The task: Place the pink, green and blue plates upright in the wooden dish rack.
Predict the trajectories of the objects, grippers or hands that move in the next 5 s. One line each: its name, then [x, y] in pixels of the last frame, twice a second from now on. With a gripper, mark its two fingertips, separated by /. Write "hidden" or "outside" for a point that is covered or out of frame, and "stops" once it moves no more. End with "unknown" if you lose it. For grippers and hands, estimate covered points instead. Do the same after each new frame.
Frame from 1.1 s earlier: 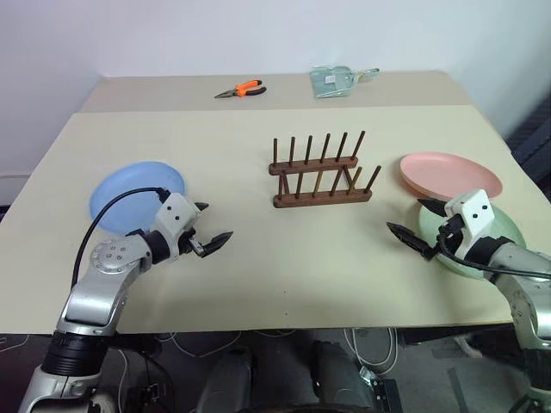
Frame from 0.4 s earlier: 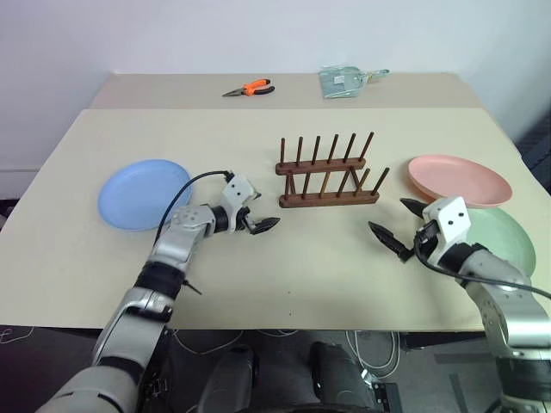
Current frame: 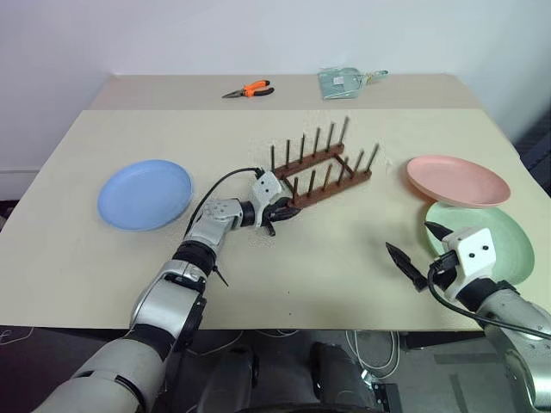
wooden dish rack: [323, 169] [320, 199] [316, 201] [314, 184] [315, 180] stops
pink plate: [459, 182] [459, 182] [456, 182] [452, 182] [454, 181] [455, 156] [421, 111] [381, 105] [375, 138] [367, 150] [367, 150]
green plate: [480, 244] [480, 244] [478, 243] [474, 242] [475, 242] [475, 241] [476, 242] [480, 244] [483, 245] [480, 240] [479, 157]
left gripper: [301, 210]/[291, 199] [284, 239]/[277, 213] [275, 236]/[269, 214] [274, 214]/[269, 208] [290, 218]/[286, 214] [308, 226]/[304, 222] [304, 226]/[301, 221] [298, 225]/[295, 220] [299, 227]/[296, 223] [304, 231]/[301, 225] [297, 227]/[294, 223]
right gripper: [386, 242]/[424, 222] [402, 244]/[432, 225] [386, 234]/[404, 220] [353, 215]/[360, 210] [402, 207]/[411, 196] [440, 186]/[448, 175] [408, 140]/[414, 137] [389, 123]/[405, 119] [421, 146]/[459, 136] [436, 221]/[463, 209] [453, 159]/[461, 154]

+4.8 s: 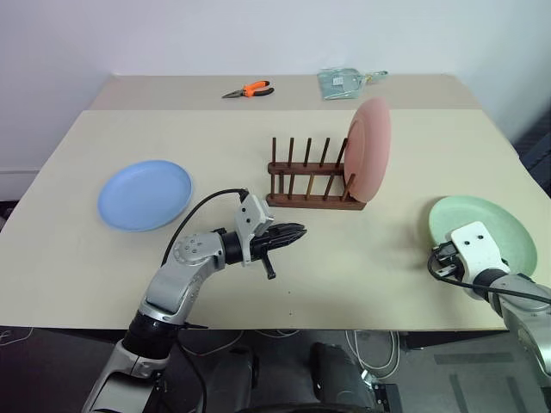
wooden dish rack: [316, 179] [316, 179] [316, 179] [311, 178] [307, 178] [310, 178] [307, 177] [309, 178] [310, 178] [307, 178] [305, 177]
pink plate: [367, 150] [367, 150] [367, 150] [361, 148] [355, 148] [361, 149] [356, 147] [359, 148] [360, 148] [356, 147] [354, 146]
green plate: [482, 238] [475, 65] [342, 97] [319, 136] [315, 147] [320, 147] [316, 146] [319, 146] [320, 146] [317, 146] [314, 145]
blue plate: [145, 195] [143, 195] [143, 195] [137, 197] [133, 199] [143, 193] [214, 141] [223, 123] [253, 84] [270, 94] [272, 131]
left gripper: [307, 231]/[304, 225] [287, 224]/[283, 219] [275, 222]/[272, 218] [273, 221]/[269, 217] [151, 187]/[128, 191] [117, 204]/[107, 210] [171, 132]/[166, 134] [175, 95]/[156, 98] [183, 166]/[154, 159] [214, 200]/[186, 188] [236, 212]/[210, 196]
right gripper: [448, 242]/[454, 234] [460, 64]/[468, 62] [335, 81]/[341, 80] [319, 86]/[325, 85] [283, 101]/[317, 62] [248, 163]/[278, 115] [236, 204]/[242, 157] [230, 183]/[228, 166] [244, 109]/[249, 106] [257, 101]/[263, 100] [255, 110]/[273, 112]

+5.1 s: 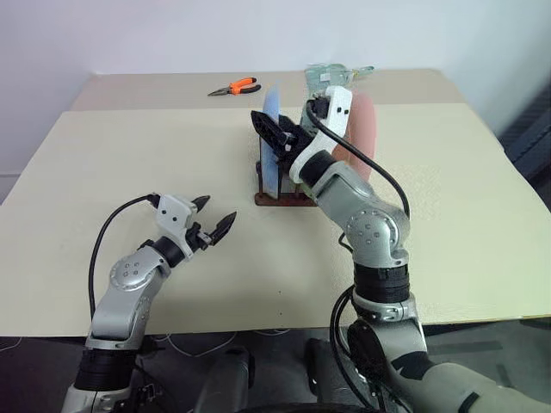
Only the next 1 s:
blue plate: [270, 142] [282, 148] [273, 146]
left gripper: [237, 212]/[210, 195] [233, 217]/[208, 201] [220, 222]/[197, 206]
right gripper: [251, 111]/[275, 114] [335, 101]/[380, 66] [408, 215]/[445, 194]

